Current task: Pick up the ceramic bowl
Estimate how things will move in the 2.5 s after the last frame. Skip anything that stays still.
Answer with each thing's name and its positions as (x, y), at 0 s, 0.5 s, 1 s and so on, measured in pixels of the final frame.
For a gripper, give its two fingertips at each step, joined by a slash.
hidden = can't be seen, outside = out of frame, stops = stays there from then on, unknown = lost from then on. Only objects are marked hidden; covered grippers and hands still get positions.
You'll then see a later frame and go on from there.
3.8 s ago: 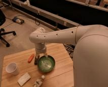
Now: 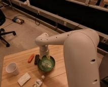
robot's right gripper: (42, 59)/(51, 59) (43, 60)/(48, 60) (37, 61)/(47, 60) (31, 63)/(43, 62) (36, 63)/(42, 62) (37, 62)/(40, 61)

